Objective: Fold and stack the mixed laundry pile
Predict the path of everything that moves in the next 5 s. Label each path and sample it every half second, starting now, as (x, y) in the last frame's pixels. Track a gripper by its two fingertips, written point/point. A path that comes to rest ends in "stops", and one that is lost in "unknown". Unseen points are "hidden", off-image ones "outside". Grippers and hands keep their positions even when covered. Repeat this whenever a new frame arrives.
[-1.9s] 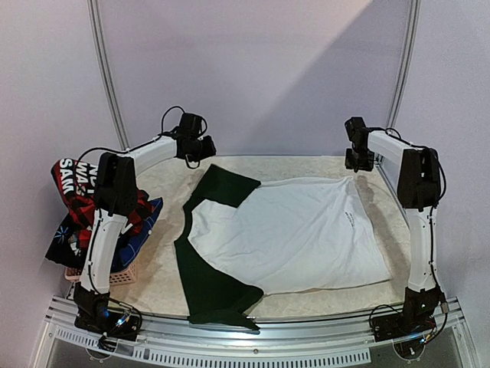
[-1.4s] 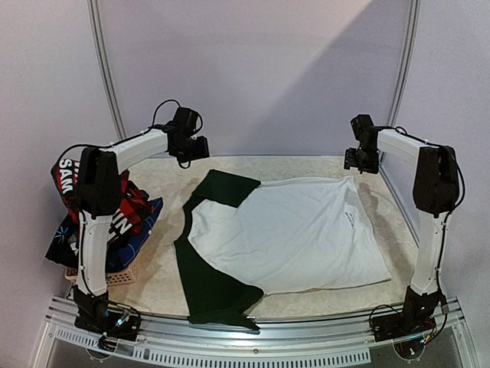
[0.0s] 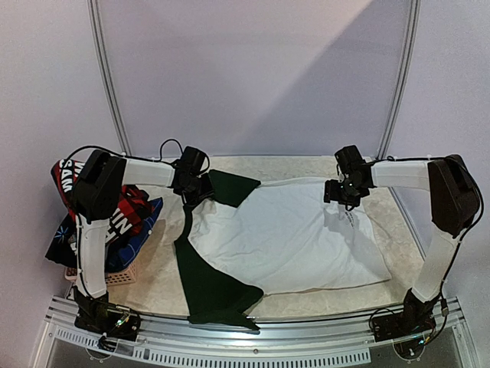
robot's left gripper: (203, 195)/(212, 190) (207, 192)/(207, 192) (213, 166)/(213, 166) (223, 146)/(223, 146) (225, 139)/(225, 139) (218, 140)/(228, 126) (205, 120)/(217, 107) (195, 132)/(211, 122) (186, 146)/(208, 143) (192, 187)/(211, 187) (205, 210)/(221, 212)
robot's right gripper: (325, 198)/(344, 201) (325, 199)/(344, 201) (327, 200)/(346, 203) (329, 196)/(348, 199) (329, 195)/(348, 198) (327, 193)/(346, 196) (325, 190)/(344, 193) (329, 191)/(348, 196) (331, 190)/(354, 197) (335, 199)/(358, 206) (324, 211)/(344, 216)

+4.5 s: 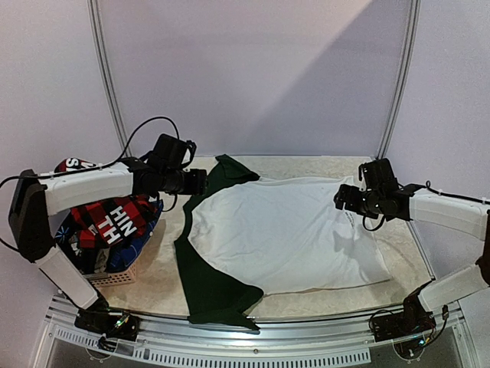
white T-shirt with green sleeves: (273, 238) (273, 238) (274, 235) (274, 232) (274, 229) (273, 224) (272, 220) stops
robot's left gripper: (191, 184)/(210, 185) (205, 209)/(221, 211) (206, 221)/(221, 224) (208, 221)/(221, 223) (208, 214)/(220, 215) (207, 207)/(218, 207) (206, 200)/(217, 200) (201, 203)/(212, 203) (195, 198)/(209, 198) (193, 209)/(208, 212) (202, 236)/(217, 244)
robot's right gripper: (335, 198)/(359, 206) (325, 210)/(345, 215) (320, 216)/(339, 220) (320, 215)/(338, 218) (320, 205)/(338, 209) (317, 196)/(335, 201) (317, 191)/(334, 195) (318, 190)/(335, 194) (323, 181)/(341, 186) (328, 189)/(347, 193) (335, 199)/(355, 205)

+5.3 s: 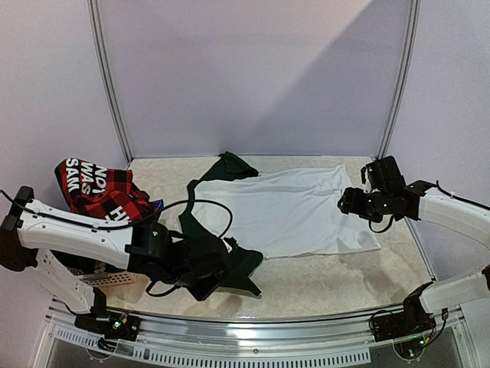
white T-shirt with green sleeves: (272, 218) (272, 218) (272, 218) (272, 218) (272, 218) (271, 218) (270, 219) (270, 219) (273, 220) (277, 222) (281, 224)
robot's left gripper: (205, 272)/(218, 286) (188, 275)/(207, 295) (198, 278)/(204, 284) (198, 275)/(198, 275) (192, 275)/(192, 275) (190, 274)/(190, 274) (188, 274)/(188, 274) (188, 274)/(188, 274) (188, 274)/(188, 274) (188, 273)/(188, 273) (201, 271)/(201, 271)
robot's right gripper: (339, 204)/(360, 211) (344, 214)/(367, 222) (344, 217)/(369, 226) (363, 221)/(387, 233) (364, 228)/(388, 243) (370, 252)/(391, 264) (367, 250)/(380, 261) (369, 243)/(375, 250) (374, 248)/(374, 248) (378, 242)/(379, 242) (393, 245)/(394, 246)

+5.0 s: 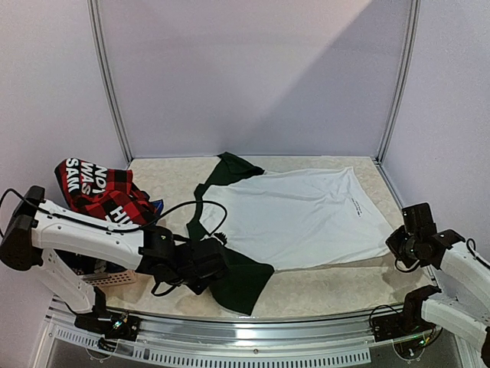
white T-shirt with green sleeves: (282, 225) (287, 223) (288, 219) (283, 213) stops
robot's left gripper: (202, 272)/(202, 272) (212, 265)/(212, 265) (215, 232)/(215, 232) (214, 214)/(214, 214) (211, 211)/(211, 211) (207, 213)/(207, 213) (195, 207)/(214, 215) (185, 231)/(205, 237) (193, 243)/(210, 246) (196, 245)/(210, 247) (199, 251)/(214, 252)
robot's right gripper: (395, 245)/(395, 246) (406, 243)/(407, 244) (404, 233)/(405, 233) (396, 224)/(397, 224) (387, 222)/(387, 223) (380, 221)/(380, 222) (371, 203)/(389, 221) (381, 219)/(399, 235) (385, 230)/(392, 240) (382, 231)/(382, 232) (380, 230)/(381, 231)

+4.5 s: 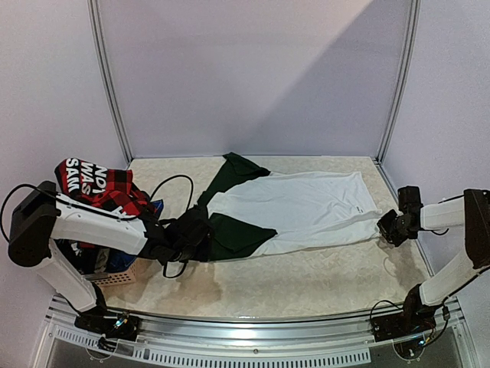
white T-shirt with green sleeves: (283, 212) (283, 212) (283, 212) (284, 206) (288, 212) (290, 218) (290, 226) stops
robot's left gripper: (196, 246)/(211, 247) (200, 251)/(214, 252) (207, 256)/(207, 256) (208, 224)/(208, 224) (191, 205)/(191, 205) (195, 242)/(195, 242) (197, 259)/(197, 259) (185, 261)/(197, 265) (202, 212)/(221, 216) (225, 167)/(237, 164) (238, 166)/(245, 160)
robot's right gripper: (381, 231)/(382, 231) (380, 230)/(381, 231) (380, 230)/(381, 231) (385, 209)/(385, 209) (396, 210)/(397, 210) (395, 236)/(395, 236) (397, 255)/(398, 256) (401, 239)/(413, 259) (398, 202)/(412, 224) (380, 185)/(395, 204) (371, 186)/(386, 204)

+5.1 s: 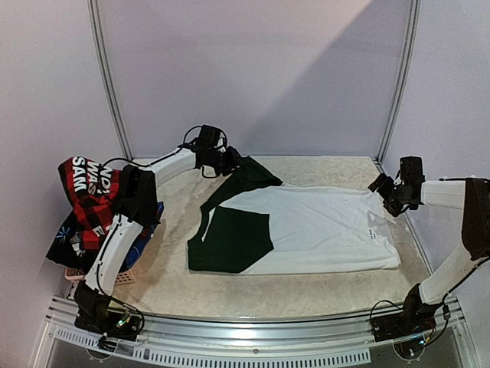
white T-shirt with green sleeves: (289, 228) (289, 228) (289, 228) (289, 228) (289, 228) (286, 231) (284, 239) (283, 249) stops
robot's left gripper: (238, 169)/(246, 163) (243, 171)/(250, 166) (236, 164)/(244, 160) (225, 170)/(236, 170) (212, 199)/(221, 201) (210, 212)/(219, 214) (201, 224)/(209, 226) (198, 235)/(208, 239) (228, 196)/(240, 199) (225, 201)/(235, 203) (230, 207)/(238, 209)
robot's right gripper: (370, 186)/(385, 204) (366, 187)/(381, 204) (356, 183)/(372, 198) (337, 180)/(357, 189) (334, 187)/(352, 194) (340, 213)/(349, 216) (340, 222)/(347, 225) (343, 237)/(351, 240) (345, 219)/(358, 224) (348, 216)/(362, 221) (348, 217)/(362, 222)

